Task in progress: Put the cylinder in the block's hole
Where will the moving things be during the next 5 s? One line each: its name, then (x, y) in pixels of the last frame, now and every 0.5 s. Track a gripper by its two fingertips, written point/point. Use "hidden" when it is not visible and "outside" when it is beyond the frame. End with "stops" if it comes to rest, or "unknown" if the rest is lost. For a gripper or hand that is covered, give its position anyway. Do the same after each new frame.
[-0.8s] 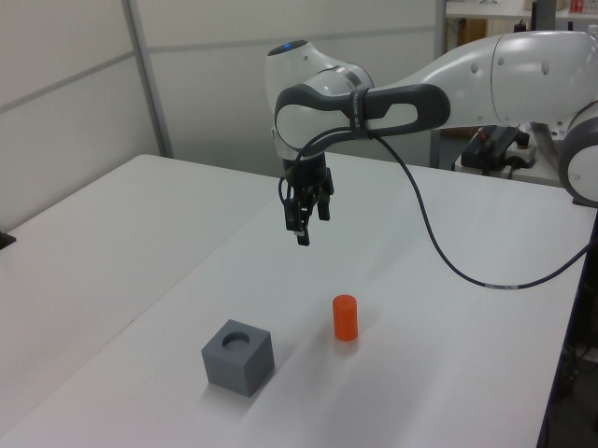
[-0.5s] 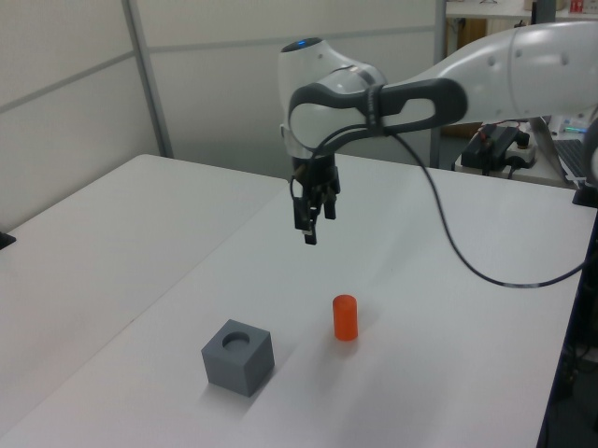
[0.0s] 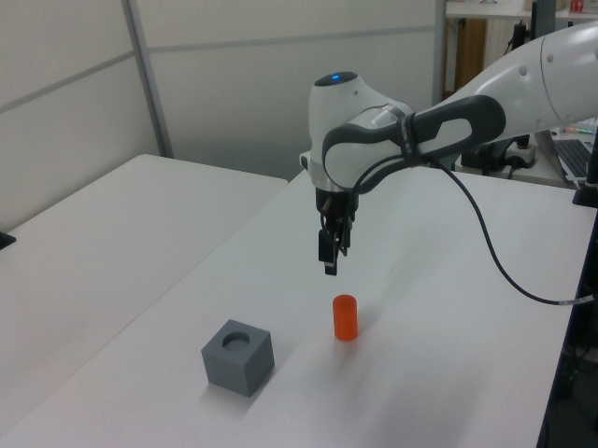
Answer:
orange cylinder: (345, 317) (345, 317) (346, 316) (346, 313) (314, 293) (269, 297) (240, 317) (234, 324) stops
gripper: (345, 247)/(332, 272) (346, 276)/(336, 303) (345, 293)/(339, 318) (344, 300)/(340, 316) (316, 276)/(310, 291) (270, 281)/(258, 295) (240, 303)/(226, 317) (237, 308)/(224, 323) (239, 307)/(225, 322) (240, 308)/(227, 323) (245, 305)/(226, 326)

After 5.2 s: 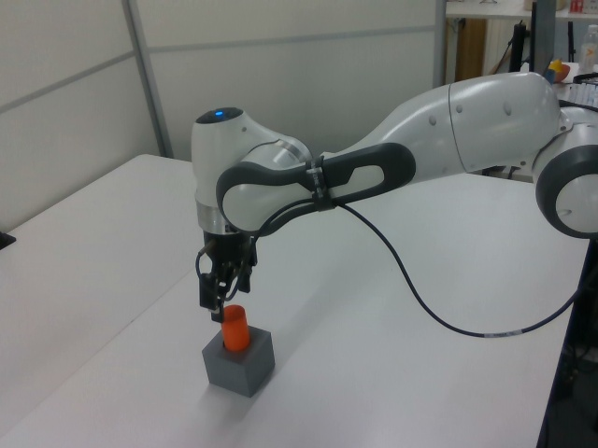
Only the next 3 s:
gripper: (244, 293)/(220, 321) (274, 242)/(251, 267) (318, 208)/(298, 231) (330, 209)/(310, 232) stops

